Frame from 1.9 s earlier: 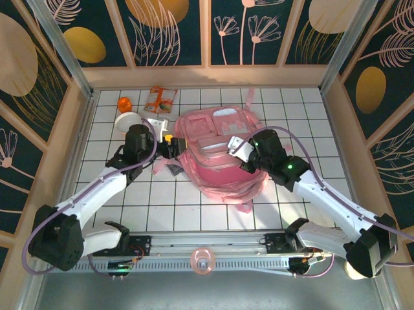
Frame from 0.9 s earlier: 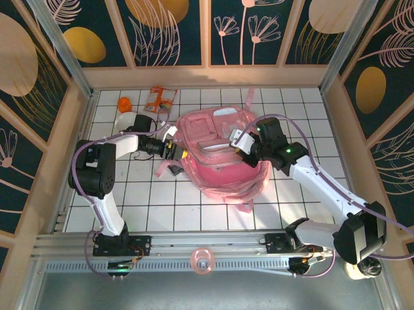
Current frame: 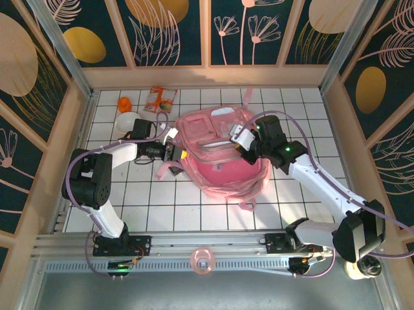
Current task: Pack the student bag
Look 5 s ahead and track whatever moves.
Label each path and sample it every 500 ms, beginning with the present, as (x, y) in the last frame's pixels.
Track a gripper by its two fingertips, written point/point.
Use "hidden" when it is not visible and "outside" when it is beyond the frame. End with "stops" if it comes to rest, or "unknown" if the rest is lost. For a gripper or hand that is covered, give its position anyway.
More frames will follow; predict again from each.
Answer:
pink backpack: (222, 153) (222, 152) (221, 152) (219, 151) (218, 150) (218, 150) (217, 150) (216, 148) (218, 145) (220, 145) (223, 145)
robot's left gripper: (185, 153)/(185, 154) (186, 152)/(186, 152) (189, 158)/(189, 158) (188, 163)/(188, 163) (189, 162)/(189, 162) (189, 163)/(189, 163) (189, 162)/(189, 162) (200, 173)/(202, 175) (192, 153)/(202, 171) (201, 151)/(204, 175) (213, 158)/(213, 163)
robot's right gripper: (238, 145)/(238, 145) (237, 144)/(237, 144) (236, 143)/(236, 143) (233, 143)/(242, 141) (230, 177)/(238, 184) (225, 171)/(230, 179) (223, 171)/(224, 174) (224, 161)/(225, 162) (237, 153)/(237, 153) (240, 153)/(240, 153) (244, 150)/(244, 150)

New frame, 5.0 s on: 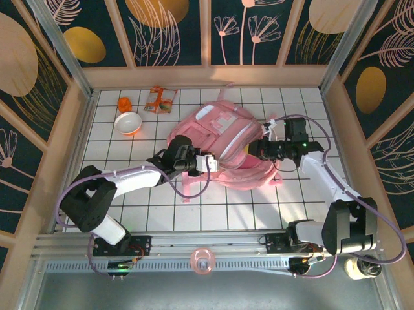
robot's left gripper: (213, 159)/(213, 163) (215, 162)/(215, 162) (219, 160)/(220, 160) (220, 160)/(220, 161) (220, 161)/(220, 161) (221, 160)/(221, 160) (221, 159)/(221, 159) (220, 161)/(220, 161) (218, 161)/(218, 161) (199, 137)/(211, 148) (191, 169)/(200, 161)
robot's right gripper: (245, 151)/(245, 151) (257, 139)/(263, 143) (242, 168)/(249, 170) (231, 167)/(240, 170) (230, 163)/(236, 165) (236, 163)/(236, 163) (249, 161)/(249, 161) (248, 161)/(250, 162) (243, 171)/(243, 171) (224, 172)/(224, 172) (211, 176)/(211, 176)

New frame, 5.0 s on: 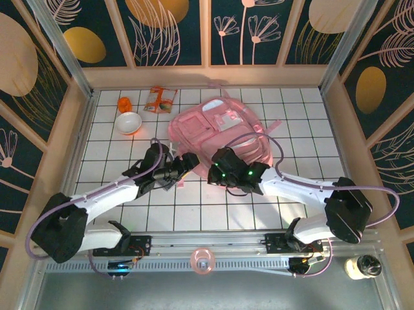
robot's left gripper: (191, 168)/(199, 161) (205, 168)/(207, 166) (200, 163)/(200, 163) (200, 163)/(200, 163) (192, 158)/(192, 158) (175, 140)/(187, 138) (188, 138)/(195, 153) (206, 160)/(207, 173) (211, 163)/(211, 163) (208, 160)/(208, 160) (195, 152)/(198, 166)
robot's right gripper: (211, 176)/(211, 176) (212, 178)/(212, 178) (235, 173)/(235, 173) (232, 175)/(237, 176) (231, 175)/(231, 175) (220, 178)/(220, 178) (219, 171)/(219, 171) (219, 170)/(219, 170) (225, 168)/(225, 168) (241, 167)/(241, 167) (222, 174)/(222, 174)

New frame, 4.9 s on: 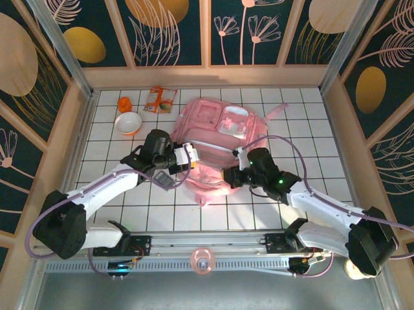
pink backpack: (219, 145) (219, 145) (218, 146) (217, 147) (217, 147) (216, 147) (215, 147) (216, 149) (218, 153) stops
robot's left gripper: (192, 151)/(194, 162) (209, 159)/(210, 172) (207, 163)/(207, 164) (207, 165)/(207, 165) (208, 164)/(208, 164) (205, 160)/(205, 164) (222, 153)/(224, 171) (226, 164)/(226, 165) (224, 168)/(224, 169) stops
robot's right gripper: (222, 174)/(222, 174) (221, 175)/(221, 175) (229, 173)/(229, 173) (226, 174)/(227, 174) (229, 172)/(229, 172) (237, 169)/(237, 169) (236, 170)/(236, 170) (240, 169)/(240, 169) (254, 160)/(254, 160) (253, 156)/(253, 156) (251, 155)/(251, 155)

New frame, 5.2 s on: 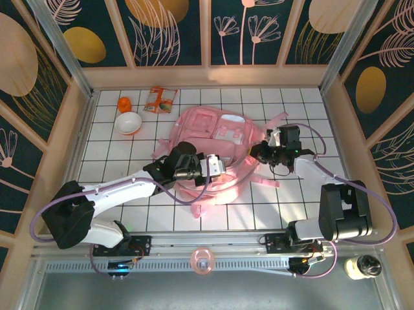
robot's left gripper: (222, 169)/(222, 169) (201, 142)/(207, 158) (204, 157)/(204, 175) (202, 163)/(202, 163) (203, 162)/(203, 162) stops
robot's right gripper: (250, 153)/(250, 153) (269, 131)/(277, 133) (269, 132)/(278, 130) (261, 136)/(278, 131) (242, 153)/(251, 145) (232, 161)/(238, 152) (230, 163)/(236, 153) (232, 164)/(236, 159) stops

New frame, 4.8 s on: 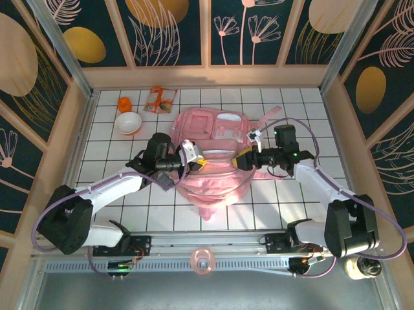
robot's left gripper: (205, 161)/(205, 161) (205, 160)/(205, 161) (203, 156)/(203, 156) (204, 157)/(204, 157) (206, 157)/(206, 157) (207, 158)/(207, 158) (207, 159)/(207, 159) (204, 157)/(205, 162) (199, 166)/(204, 174) (199, 172)/(208, 178) (209, 166)/(214, 171)
robot's right gripper: (232, 161)/(238, 156) (235, 161)/(237, 159) (233, 162)/(233, 161) (215, 167)/(216, 167) (233, 151)/(243, 154) (230, 148)/(237, 154) (228, 147)/(234, 154) (228, 153)/(228, 153) (226, 155)/(226, 155) (221, 155)/(221, 155) (220, 154)/(220, 154)

